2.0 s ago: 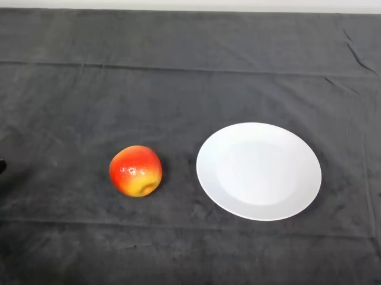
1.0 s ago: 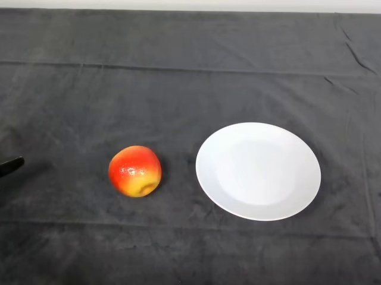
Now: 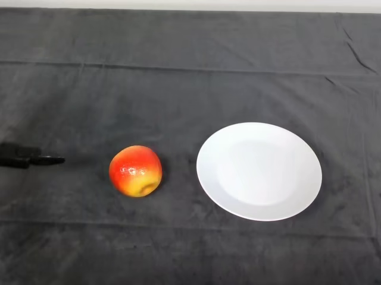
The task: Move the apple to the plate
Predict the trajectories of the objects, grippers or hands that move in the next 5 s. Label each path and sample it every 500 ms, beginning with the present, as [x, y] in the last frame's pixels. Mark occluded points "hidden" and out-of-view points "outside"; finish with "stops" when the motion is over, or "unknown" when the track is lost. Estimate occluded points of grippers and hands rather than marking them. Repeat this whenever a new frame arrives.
red and yellow apple: [135, 171] [135, 171] [135, 171] [135, 171] [135, 171] [135, 171] [145, 160] [155, 157] [177, 139] [211, 140] [255, 157]
robot's left hand: [28, 118] [59, 121] [81, 142] [110, 161] [120, 170] [134, 170] [152, 170] [160, 173] [183, 157] [217, 157] [258, 176]

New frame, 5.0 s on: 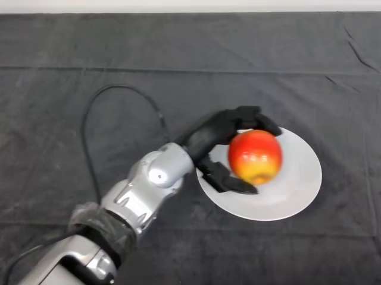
red and yellow apple: [255, 157] [271, 163] [251, 176] [260, 176] [249, 173] [258, 175] [255, 173] [260, 173] stops
robot's left hand: [258, 176] [273, 182] [260, 171] [238, 120] [153, 55] outside outside outside outside outside outside

